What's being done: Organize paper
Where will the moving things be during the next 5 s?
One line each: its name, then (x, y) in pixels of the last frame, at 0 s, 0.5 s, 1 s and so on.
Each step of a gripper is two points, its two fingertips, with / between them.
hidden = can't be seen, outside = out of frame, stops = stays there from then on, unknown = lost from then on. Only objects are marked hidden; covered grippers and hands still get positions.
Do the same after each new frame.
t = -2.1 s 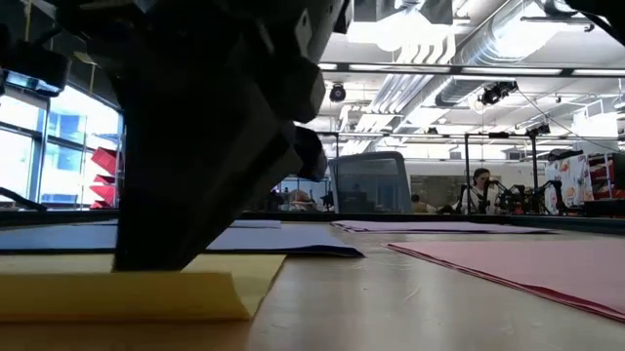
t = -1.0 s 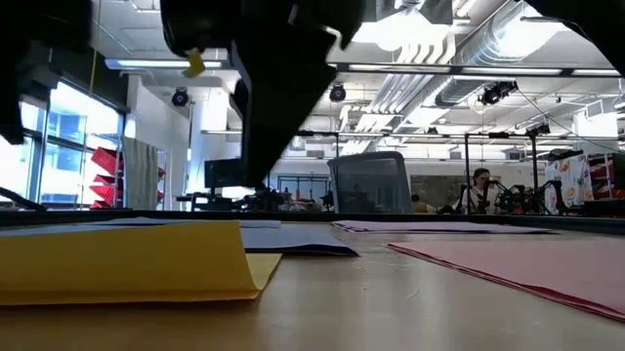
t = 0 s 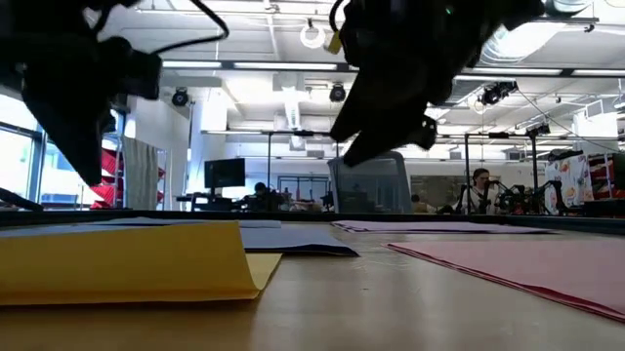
yellow paper sheets: (101, 271) (101, 271) (111, 266) (128, 259) (115, 271) (121, 267) (128, 262) (130, 265) (131, 270) (132, 275) (116, 275)
blue paper sheet: (164, 237) (164, 237) (167, 230) (172, 220) (174, 237) (173, 229) (172, 220) (172, 223) (173, 230) (174, 236) (166, 238)
purple-topped paper stack: (164, 241) (164, 241) (167, 234) (172, 224) (174, 241) (173, 233) (172, 225) (172, 228) (173, 234) (174, 240) (166, 242)
robot's left gripper: (98, 186)/(98, 186) (163, 190)/(163, 190) (173, 236)/(173, 236) (173, 244)/(173, 244) (170, 245)/(170, 245) (170, 246)/(170, 246) (168, 246)/(168, 246) (168, 246)/(168, 246) (163, 246)/(163, 246) (163, 246)/(163, 246) (181, 183)/(181, 183)
robot's right gripper: (333, 141)/(344, 163) (341, 199)/(320, 186) (329, 258)/(311, 228) (293, 212)/(288, 195) (300, 217)/(291, 207) (301, 255)/(292, 233) (298, 246)/(292, 230) (265, 203)/(265, 191) (290, 215)/(289, 204) (296, 224)/(296, 223) (296, 232)/(296, 232)

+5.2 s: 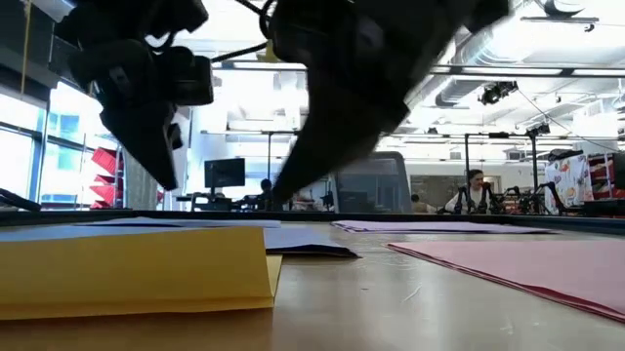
yellow paper sheets: (107, 275) (107, 275) (107, 275) (101, 276) (101, 276) (105, 275) (95, 279) (65, 289) (47, 292) (32, 293) (36, 295)
blue paper sheet: (162, 239) (162, 237) (162, 235) (181, 225) (181, 224) (167, 233) (158, 239) (157, 239) (152, 240) stops
purple-topped paper stack: (162, 243) (161, 243) (160, 243) (158, 243) (158, 243) (159, 243) (157, 243) (153, 244) stops
robot's left gripper: (169, 187)/(169, 187) (117, 191)/(117, 191) (104, 239)/(104, 239) (98, 245)/(98, 245) (97, 246)/(97, 246) (98, 245)/(98, 245) (98, 245)/(98, 245) (94, 241)/(94, 241) (135, 173)/(135, 173) (97, 234)/(97, 234) (93, 251)/(93, 251)
robot's right gripper: (278, 197)/(278, 197) (288, 193)/(293, 197) (279, 219)/(297, 232) (274, 196)/(285, 209) (284, 206)/(291, 200) (293, 211)/(301, 202) (278, 234)/(289, 231) (277, 237)/(278, 237) (278, 200)/(278, 200) (275, 216)/(281, 214) (275, 220)/(287, 219)

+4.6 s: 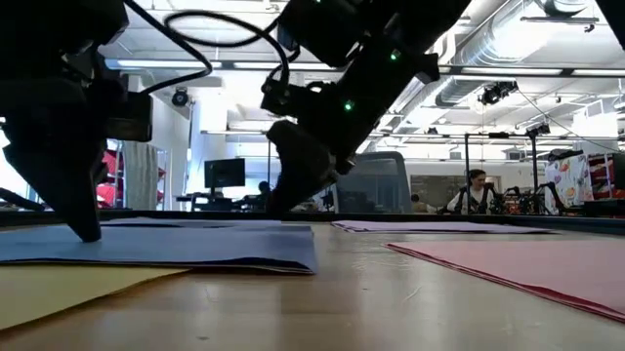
yellow paper sheets: (29, 293) (37, 295) (21, 292) (29, 294) (51, 297) (49, 297) (49, 292) (58, 283) (65, 277) (69, 282) (79, 291)
blue paper sheet: (146, 243) (151, 244) (156, 240) (178, 220) (182, 219) (182, 220) (190, 215) (206, 205) (216, 202) (204, 224) (196, 226)
purple-topped paper stack: (146, 247) (151, 248) (146, 249) (148, 248) (156, 246) (155, 246) (156, 245) (162, 241) (166, 239) (169, 241) (175, 244)
robot's left gripper: (92, 244)/(92, 244) (92, 252)/(92, 252) (95, 252)/(95, 252) (95, 253)/(95, 253) (97, 252)/(97, 252) (97, 252)/(97, 252) (103, 242)/(103, 242) (152, 55)/(152, 55) (150, 58)/(150, 58) (98, 235)/(98, 235) (71, 273)/(71, 273)
robot's right gripper: (270, 217)/(277, 214) (274, 222)/(288, 223) (255, 215)/(264, 230) (232, 189)/(240, 194) (246, 184)/(248, 184) (244, 205)/(249, 198) (237, 193)/(238, 193) (237, 123)/(237, 123) (259, 184)/(259, 184) (269, 211)/(274, 210) (266, 213)/(274, 199)

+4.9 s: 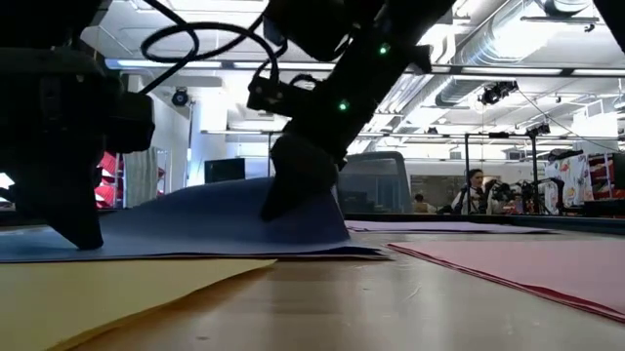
yellow paper sheets: (80, 292) (74, 289) (69, 288) (66, 288) (66, 289) (66, 290) (66, 291) (66, 291) (66, 291) (64, 290) (51, 288)
blue paper sheet: (199, 224) (181, 235) (176, 236) (187, 220) (182, 228) (176, 236) (176, 238) (208, 221) (208, 211) (201, 219) (205, 223)
robot's left gripper: (72, 273)/(72, 272) (30, 284)/(30, 284) (26, 286)/(26, 286) (36, 284)/(36, 284) (38, 284)/(38, 284) (40, 284)/(40, 284) (41, 284)/(41, 284) (41, 284)/(41, 284) (42, 283)/(42, 283) (40, 284)/(40, 284) (68, 184)/(68, 184)
robot's right gripper: (264, 218)/(271, 207) (319, 228)/(332, 215) (251, 236)/(271, 237) (211, 217)/(230, 215) (227, 153)/(248, 154) (248, 169)/(267, 172) (280, 226)/(293, 231) (238, 173)/(248, 177) (257, 170)/(265, 168) (263, 196)/(271, 193) (266, 188)/(266, 188)

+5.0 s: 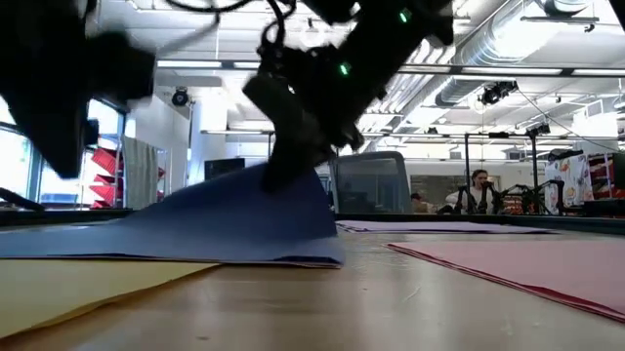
blue paper sheet: (205, 223) (191, 143) (208, 158) (221, 191) (217, 192) (211, 191) (198, 205) (184, 221) (183, 222) (182, 222) (177, 223)
robot's left gripper: (68, 184)/(68, 184) outside outside outside outside (162, 9)/(162, 9) (172, 46)/(172, 46) (173, 54)/(173, 54) (217, 138)/(217, 138) (237, 212)/(237, 212) (243, 219)/(243, 219)
robot's right gripper: (266, 188)/(266, 188) (234, 74)/(234, 74) (247, 108)/(247, 108) (258, 149)/(258, 149) (256, 161)/(256, 161) (244, 156)/(245, 157) (245, 175)/(255, 173) (268, 168)/(279, 164) (337, 174)/(339, 175) (351, 146)/(351, 146) (343, 139)/(343, 139)

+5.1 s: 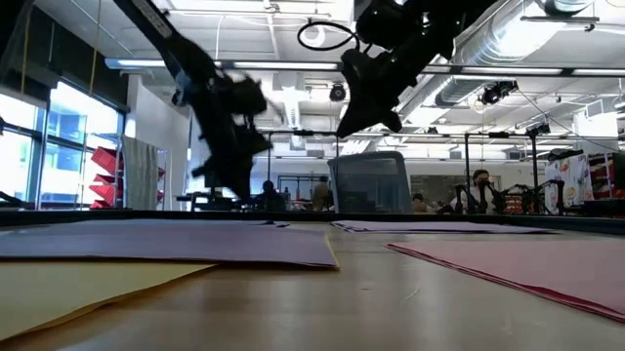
blue paper sheet: (176, 223) (176, 223) (176, 223) (176, 223) (176, 223) (176, 223) (180, 223) (198, 223) (196, 222) (200, 220) (193, 221)
robot's left gripper: (247, 201)/(247, 201) (196, 177)/(196, 177) (189, 218)/(189, 218) (186, 223)/(186, 223) (203, 213)/(203, 213) (214, 210)/(214, 210) (222, 224)/(222, 224) (230, 224)/(230, 224) (189, 190)/(189, 190) (182, 229)/(182, 229) (180, 225)/(180, 225)
robot's right gripper: (338, 137)/(338, 137) (279, 173)/(279, 173) (296, 201)/(296, 201) (277, 200)/(277, 200) (274, 187)/(274, 187) (270, 224)/(270, 224) (255, 232)/(255, 232) (253, 231)/(253, 231) (277, 206)/(277, 206) (262, 233)/(262, 233) (304, 216)/(304, 216)

